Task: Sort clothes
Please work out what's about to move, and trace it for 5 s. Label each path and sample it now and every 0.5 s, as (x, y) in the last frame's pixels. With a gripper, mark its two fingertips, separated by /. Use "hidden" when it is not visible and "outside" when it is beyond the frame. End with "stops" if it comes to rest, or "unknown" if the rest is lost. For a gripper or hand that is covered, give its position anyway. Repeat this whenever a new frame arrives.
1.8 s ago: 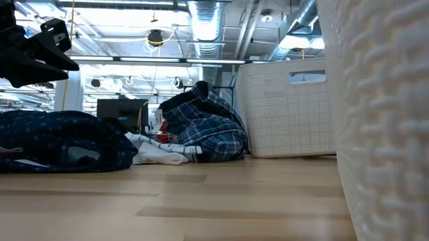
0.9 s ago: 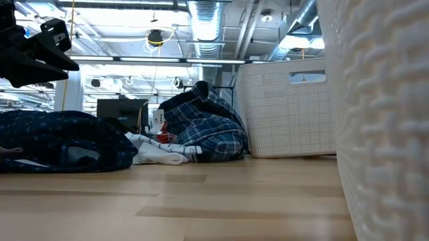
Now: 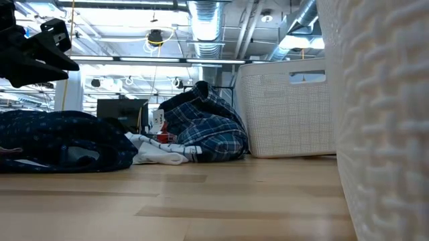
robot's left gripper: (77, 69)/(68, 76) (77, 69)/(68, 76) (77, 69)/(68, 76) (77, 69)/(68, 76) (77, 69)/(68, 76) (77, 69)/(68, 76) (77, 69)/(68, 76) (77, 69)/(68, 76) (77, 66)/(68, 73) (85, 67)/(78, 74) (86, 67)/(79, 74)
robot's right gripper: (337, 57)/(338, 60) (345, 21)/(344, 29) (343, 26)/(342, 34) (343, 27)/(342, 34) (343, 27)/(342, 34) (343, 29)/(341, 36) (342, 33)/(341, 39) stops

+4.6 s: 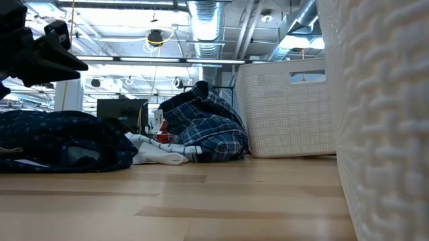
robot's left gripper: (86, 68)/(80, 74) (86, 67)/(79, 74) (86, 67)/(79, 74) (81, 30)/(73, 34) outside outside outside outside outside outside outside
robot's right gripper: (341, 34)/(340, 41) (341, 34)/(340, 41) (341, 34)/(340, 40) (341, 34)/(340, 41) (342, 33)/(341, 40) (346, 18)/(344, 28) outside outside outside outside outside

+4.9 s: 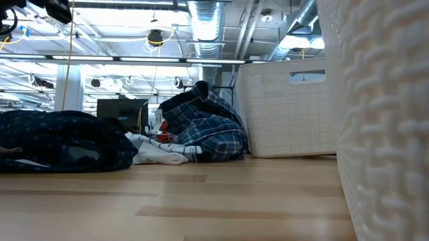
blue plaid garment: (204, 125) (204, 125) (204, 126) (204, 131) (204, 137) (202, 138) (200, 135) (192, 127) (191, 89) (191, 51) (202, 13)
white sock with navy toe: (169, 149) (169, 149) (169, 149) (168, 149) (165, 150) (161, 150) (160, 150) (157, 149) (159, 150) stops
robot's right gripper: outside (198, 8)/(202, 13) (197, 83)/(200, 79) (210, 140)/(214, 128) (208, 165)/(213, 150) (205, 161)/(209, 155) (208, 159)/(209, 159) (195, 125)/(196, 125) (193, 84)/(194, 84) (195, 35)/(196, 35) outside

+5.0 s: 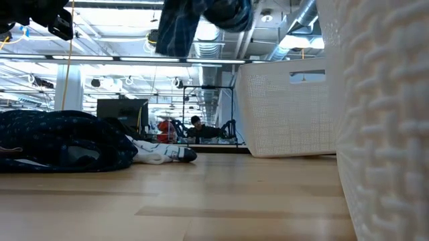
blue plaid garment: (202, 13) (256, 12) (279, 11) (280, 12) (282, 13) (283, 13) (298, 13) (313, 13) (328, 13) hidden hidden
robot's left gripper: outside outside outside outside outside outside outside (80, 3)/outside (88, 12)/(80, 3) (90, 15)/(83, 7) (91, 20)/(85, 12)
robot's right gripper: outside outside outside outside outside outside outside outside outside outside (412, 83)/(405, 85)

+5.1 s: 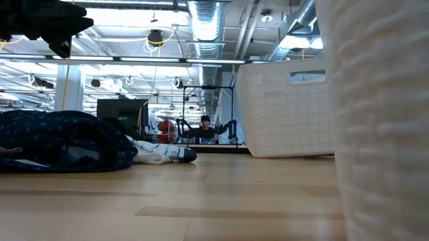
white woven plastic basket: (381, 117) (364, 118) (350, 118) (350, 118) (350, 118) (350, 118) (350, 118) (350, 118) (368, 101) (364, 98) (358, 98)
robot's left gripper: (91, 20)/(85, 12) (91, 25)/(85, 18) (91, 25)/(85, 18) (91, 31)/(85, 24) stops
robot's right gripper: (405, 95)/(397, 98) (387, 92)/(375, 98) (395, 14)/(366, 42) outside outside (360, 1)/(347, 19) (361, 25)/(354, 38) (370, 48)/(362, 57) (353, 61)/(352, 61) (325, 59)/(325, 59) (314, 66)/(312, 67)

